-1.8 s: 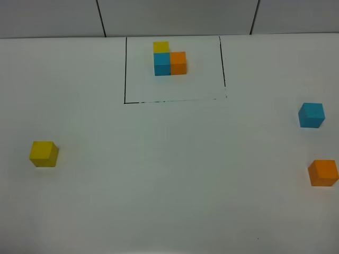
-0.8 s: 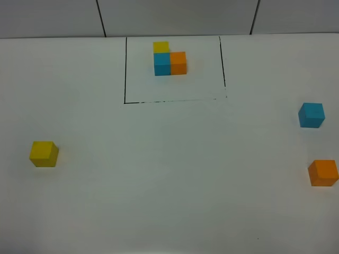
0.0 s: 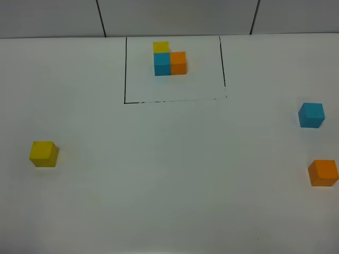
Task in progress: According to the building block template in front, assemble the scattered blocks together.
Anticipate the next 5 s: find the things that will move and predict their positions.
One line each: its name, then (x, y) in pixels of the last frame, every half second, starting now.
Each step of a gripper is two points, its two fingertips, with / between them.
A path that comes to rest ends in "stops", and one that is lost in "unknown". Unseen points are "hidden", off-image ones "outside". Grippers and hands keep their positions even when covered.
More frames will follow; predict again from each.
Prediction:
yellow cube: (44, 154) (44, 154) (44, 154) (44, 154) (44, 154) (44, 154) (48, 148) (56, 137) (64, 125) (124, 114) (161, 113)
left gripper: outside outside outside (14, 158)/(1, 158) (33, 160)/(6, 160) (52, 162)/(10, 162) (64, 157)/(20, 155) (69, 145)/(37, 139) (74, 133)/(53, 124) (132, 125)/(118, 115) (164, 126)/(159, 110)

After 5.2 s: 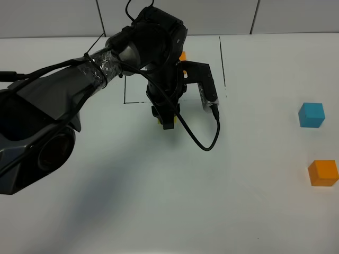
yellow cube: (167, 113) (177, 114) (179, 120) stops
left gripper: (168, 127)/(167, 108) (173, 130)/(178, 110) (174, 137)/(179, 116) (174, 137)/(180, 114) (176, 129)/(183, 103) (175, 98)/(177, 80) (148, 51)/(126, 42) (104, 35)/(59, 20) outside outside outside

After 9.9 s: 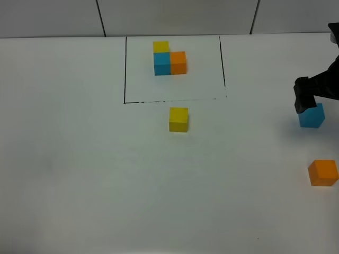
blue cube: (311, 115) (311, 115) (311, 115) (311, 115) (311, 115) (313, 116) (258, 132) (200, 147) (183, 148) (177, 145) (176, 146)
right gripper: (299, 112)/(338, 112) (301, 111)/(338, 111) (293, 108)/(338, 108) (293, 113)/(338, 113) (296, 121)/(332, 122) (302, 125)/(326, 126) (247, 141)/(270, 142) (188, 157)/(212, 157) (172, 157)/(195, 158) (165, 154)/(189, 155) (164, 155)/(188, 155)

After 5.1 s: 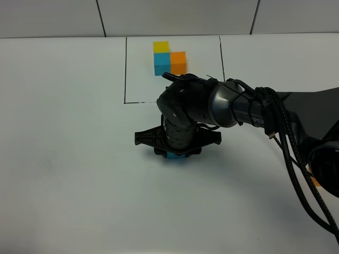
blue cube: (176, 146) (176, 143) (178, 139) (178, 137) stops
right gripper: (164, 156)/(188, 156) (165, 153)/(188, 152) (166, 149)/(189, 149) (167, 147)/(190, 147) (167, 147)/(190, 147) (168, 146)/(191, 146) (168, 146)/(191, 146) (166, 145)/(193, 145) (162, 144)/(198, 142) (159, 143)/(204, 140) (160, 143)/(209, 136)

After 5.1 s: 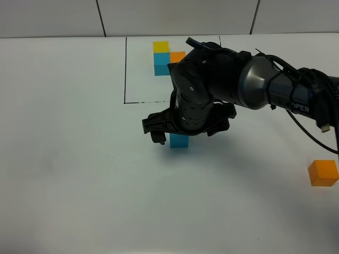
orange cube: (323, 173) (323, 173) (323, 173) (323, 173) (323, 173) (323, 173) (319, 159) (246, 140) (219, 135) (208, 133) (200, 133)
right gripper: (161, 143)/(210, 135) (234, 143)/(283, 140) (314, 164)/(338, 161) (310, 170)/(338, 167) (307, 177)/(338, 173) (303, 183)/(338, 179) (306, 170)/(334, 160) (247, 160)/(248, 138) (226, 153)/(219, 132) (216, 151)/(208, 131) (209, 152)/(201, 131)

